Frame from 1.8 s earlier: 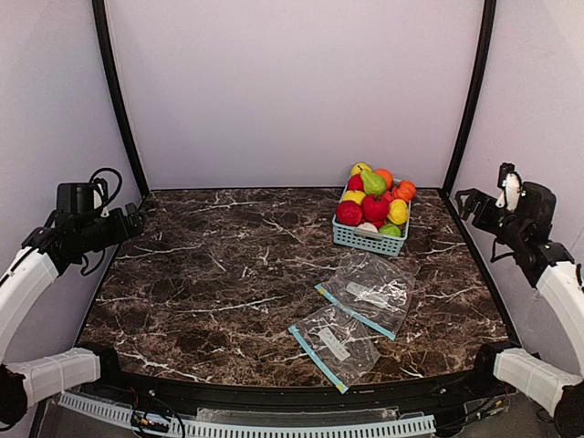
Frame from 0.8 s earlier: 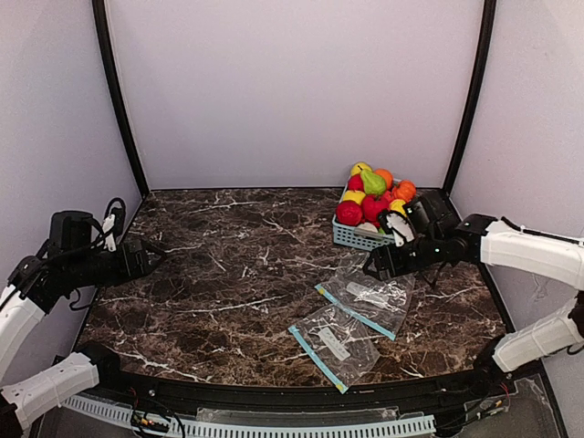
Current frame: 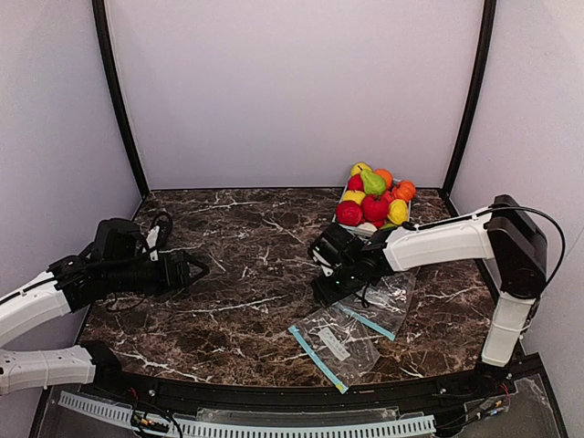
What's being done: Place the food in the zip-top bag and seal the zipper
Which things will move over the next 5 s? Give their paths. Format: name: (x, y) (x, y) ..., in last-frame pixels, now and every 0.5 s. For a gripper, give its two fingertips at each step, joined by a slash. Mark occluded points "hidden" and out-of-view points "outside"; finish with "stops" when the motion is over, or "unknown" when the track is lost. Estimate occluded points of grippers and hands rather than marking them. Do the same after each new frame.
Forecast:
large clear zip-top bag: (372, 292) (373, 295) (370, 296) (336, 280) (302, 275) (298, 286) (288, 291) (288, 292) (293, 287) stops
left gripper: (209, 269)/(209, 272) (211, 269)/(211, 272) (215, 267)/(215, 270) (240, 253)/(240, 256) (258, 238)/(258, 242) (272, 243)/(272, 249) (282, 252)/(282, 257) (281, 245)/(281, 249) stops
right gripper: (315, 294)/(319, 303) (317, 293)/(321, 299) (318, 285)/(321, 290) (309, 258)/(310, 262) (297, 244)/(298, 248) (295, 249)/(296, 254) (298, 252)/(299, 257) (304, 243)/(304, 250) (301, 235)/(301, 243) (293, 237)/(293, 243) (290, 240)/(290, 245)

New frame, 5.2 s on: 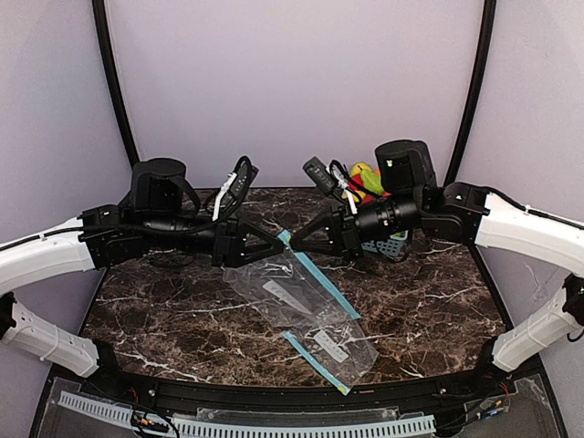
large clear zip-top bag: (292, 287) (291, 284) (289, 281) (280, 274) (270, 266) (260, 258) (253, 256) (248, 258) (247, 268) (245, 278) (245, 281)
left gripper: (284, 245)/(284, 249) (287, 243)/(287, 247) (285, 239)/(285, 243) (276, 228)/(276, 232) (265, 216)/(265, 220) (251, 204)/(251, 207) (241, 200)/(241, 203) (235, 203)/(235, 206) (233, 218)/(233, 220) (231, 232)/(231, 235) (231, 237)/(231, 240)
right gripper: (290, 240)/(290, 245) (289, 239)/(290, 243) (293, 241)/(294, 244) (296, 247)/(297, 251) (299, 255)/(300, 258) (303, 262)/(304, 266) (308, 271)/(308, 275) (310, 276)/(311, 279) (295, 271)/(295, 276) (278, 267)/(277, 272) (272, 269)/(272, 274)

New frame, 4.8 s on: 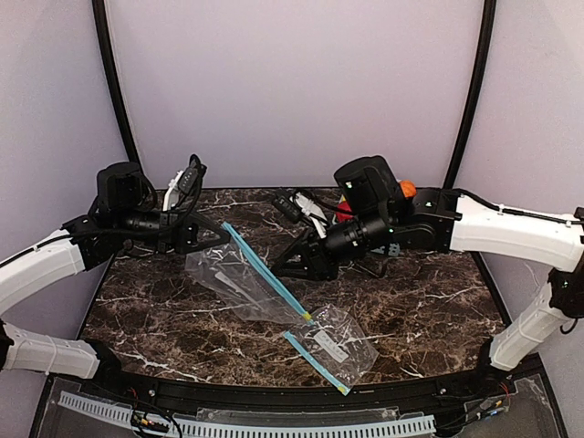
large clear zip-top bag: (245, 280) (245, 281) (245, 281) (244, 279) (244, 278) (292, 244) (288, 250) (278, 261) (272, 267) stops
left gripper: (230, 236)/(230, 239) (232, 238)/(232, 241) (232, 238)/(232, 241) (232, 238)/(232, 241) (233, 237)/(233, 240) (225, 213)/(225, 217) (244, 225)/(244, 229) (266, 242)/(266, 246) (272, 255)/(272, 258) (266, 261)/(266, 264) (257, 256)/(257, 259)
right gripper: (272, 267)/(272, 273) (271, 271)/(271, 276) (268, 271)/(269, 276) (267, 272)/(268, 276) (267, 269)/(268, 273) (304, 239)/(305, 242) (296, 245)/(296, 248) (281, 255)/(282, 258) (274, 260)/(275, 263) (284, 258)/(284, 262) (299, 257)/(300, 260)

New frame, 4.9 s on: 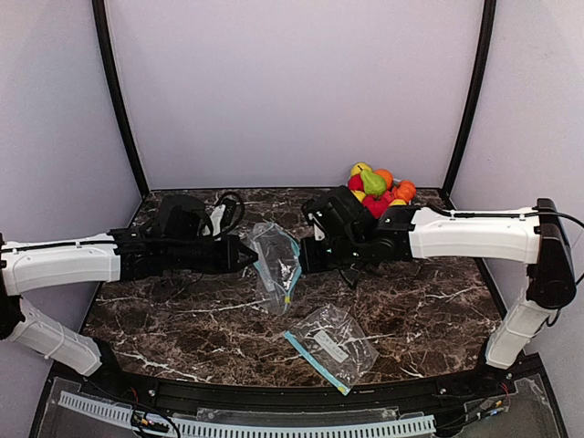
red toy fruit: (375, 208) (375, 208) hidden hidden hidden (375, 208) (373, 207) (362, 199) (337, 207) (294, 232) (278, 246)
left gripper: (258, 256)/(258, 259) (254, 255)/(254, 257) (256, 260)/(256, 263) (259, 259)/(259, 262) (262, 258)/(262, 261) (265, 257)/(265, 260) (266, 257)/(266, 260) (274, 255)/(274, 258) stops
right gripper: (299, 257)/(300, 261) (298, 255)/(298, 259) (324, 221)/(325, 226) (339, 214)/(343, 221) (353, 208)/(360, 216) (365, 203)/(375, 212) (365, 201)/(372, 210) (361, 193)/(361, 201) (340, 202)/(337, 209) (301, 227)/(299, 235) (285, 242)/(283, 250)

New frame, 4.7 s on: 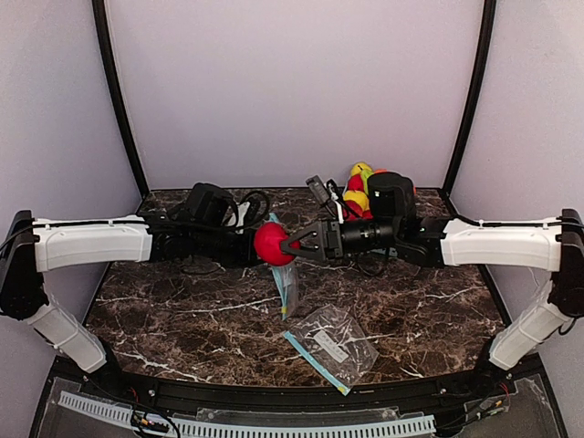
large clear zip-top bag: (284, 266) (286, 267) (288, 268) (285, 266) (285, 266) (272, 257) stops
red toy fruit: (275, 244) (281, 248) (287, 253) (303, 254) (310, 247) (383, 200) (383, 191) (380, 192) (377, 201) (375, 207) (375, 207)
left gripper: (276, 255)/(276, 257) (275, 256)/(275, 259) (274, 257)/(274, 260) (279, 256)/(279, 258) (278, 255)/(278, 258) (269, 246)/(269, 249) stops
right gripper: (283, 239)/(281, 247) (287, 244)/(284, 252) (291, 249)/(288, 257) (304, 249)/(300, 256) (310, 244)/(306, 251) (380, 195)/(378, 203) (380, 186)/(379, 193) (377, 186)/(376, 194) (374, 192)/(374, 200) (358, 198)/(360, 207) (318, 224)/(318, 230)

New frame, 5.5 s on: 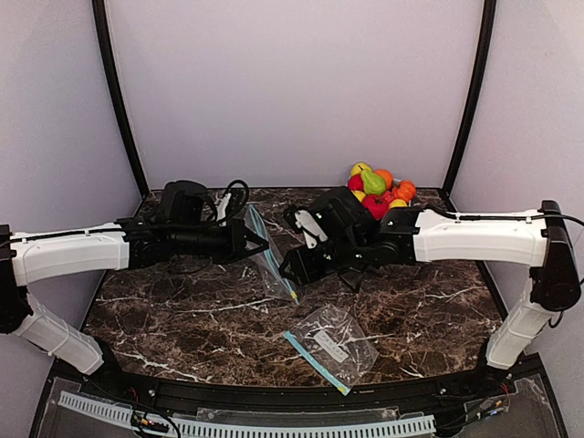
large clear zip-top bag: (271, 255) (267, 262) (269, 260) (266, 262) (267, 264) (270, 269) (271, 271) stops
left gripper: (268, 245)/(268, 247) (267, 248)/(267, 251) (267, 250)/(267, 252) (249, 262)/(249, 265) (249, 256)/(249, 258) (252, 244)/(251, 247) (250, 244)/(249, 247) (247, 247)/(246, 250) (244, 248)/(243, 251) (244, 249)/(243, 252) (238, 252)/(237, 255)
right gripper: (279, 267)/(280, 273) (277, 267)/(279, 272) (274, 269)/(276, 273) (282, 271)/(283, 274) (284, 273)/(286, 277) (284, 276)/(286, 279) (283, 277)/(285, 281) (283, 278)/(285, 282) (281, 277)/(283, 282) (276, 277)/(279, 284) (297, 237)/(300, 244)

